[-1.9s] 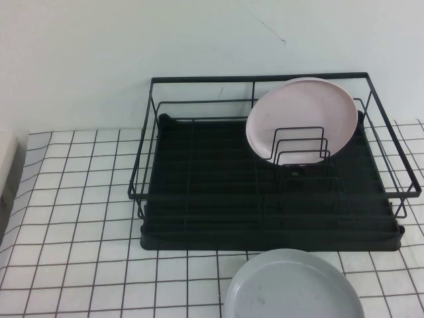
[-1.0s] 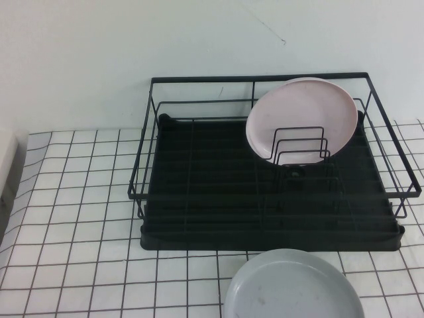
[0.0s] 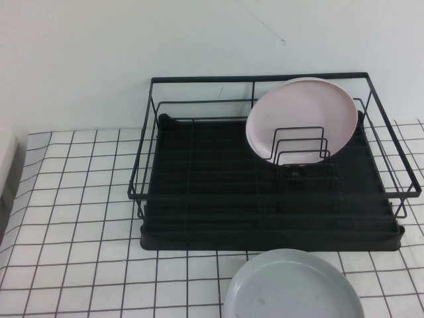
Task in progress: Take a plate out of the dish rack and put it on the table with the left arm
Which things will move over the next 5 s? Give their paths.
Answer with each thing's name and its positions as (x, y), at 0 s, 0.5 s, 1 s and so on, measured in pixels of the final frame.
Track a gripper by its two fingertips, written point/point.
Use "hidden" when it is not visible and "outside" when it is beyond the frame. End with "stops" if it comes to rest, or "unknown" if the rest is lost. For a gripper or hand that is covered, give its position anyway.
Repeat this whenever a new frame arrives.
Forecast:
robot's left gripper: outside outside (41, 278)/(41, 278) (100, 189)/(100, 189) (144, 92)/(144, 92) (246, 81)/(246, 81) (265, 94)/(279, 106) (259, 90)/(273, 104) (263, 92)/(277, 104) (265, 101)/(274, 109) (263, 91)/(267, 94)

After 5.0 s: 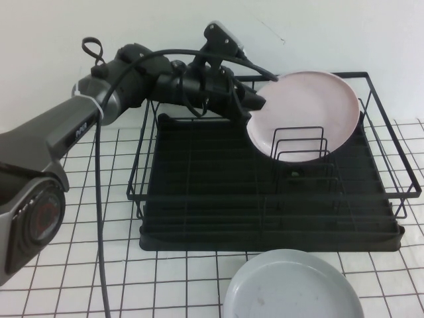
pink plate: (303, 117) (313, 71) (316, 87) (300, 274) (295, 306) (298, 310) (295, 313) stops
robot's left gripper: (263, 91)/(267, 94) (269, 29)/(270, 29) (272, 24)/(273, 24) (256, 192)/(256, 192) (253, 243)/(253, 243) (261, 251)/(262, 251) (250, 242)/(270, 255) (244, 193)/(248, 198) (169, 174)/(170, 174) (134, 225)/(134, 225) (47, 262)/(48, 262)

